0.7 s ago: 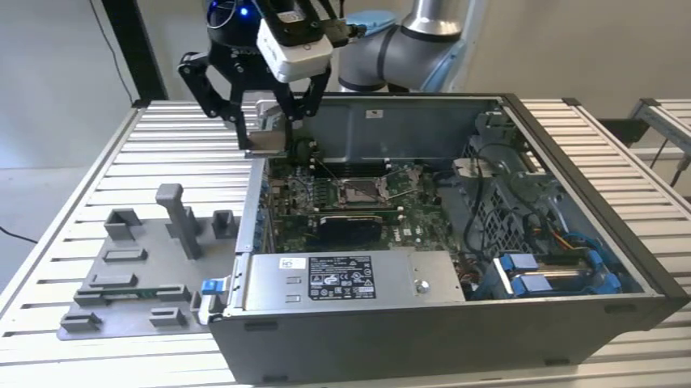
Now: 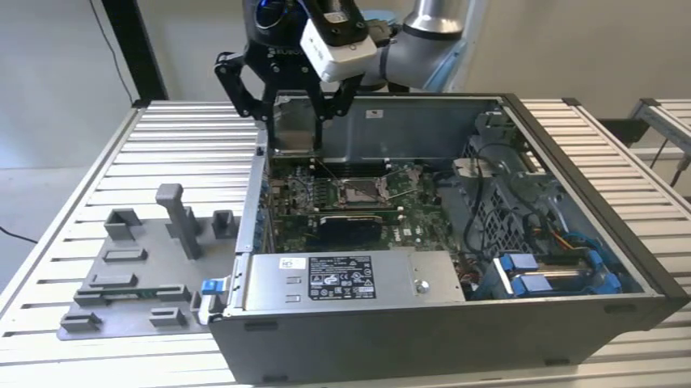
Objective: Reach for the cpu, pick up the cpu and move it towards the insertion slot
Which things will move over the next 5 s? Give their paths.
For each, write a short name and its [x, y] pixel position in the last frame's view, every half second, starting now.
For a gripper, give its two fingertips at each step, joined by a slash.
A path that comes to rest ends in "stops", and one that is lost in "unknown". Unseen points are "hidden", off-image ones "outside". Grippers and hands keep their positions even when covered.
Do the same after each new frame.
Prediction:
square metallic CPU chip: [295, 141] [315, 141] [335, 141] [355, 140] [373, 139] [377, 138] [380, 135] [379, 129] [379, 123] [378, 117] [377, 112]
gripper: [297, 147]/[297, 147] [317, 147]/[317, 147] [336, 147]/[336, 147] [355, 147]/[355, 147] [372, 146]/[372, 146] [381, 144]/[381, 144] [382, 143]/[382, 143] [381, 138]/[381, 138] [381, 131]/[381, 131] [380, 124]/[380, 124] [378, 119]/[378, 119]

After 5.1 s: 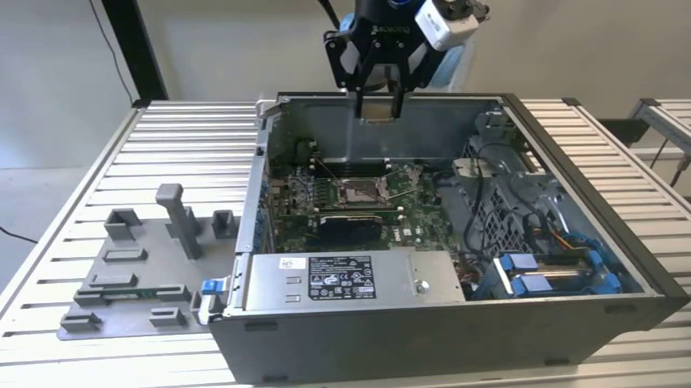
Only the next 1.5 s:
gripper: [378, 118]/[378, 118] [376, 113]/[376, 113] [376, 108]/[376, 108] [378, 104]/[378, 104]

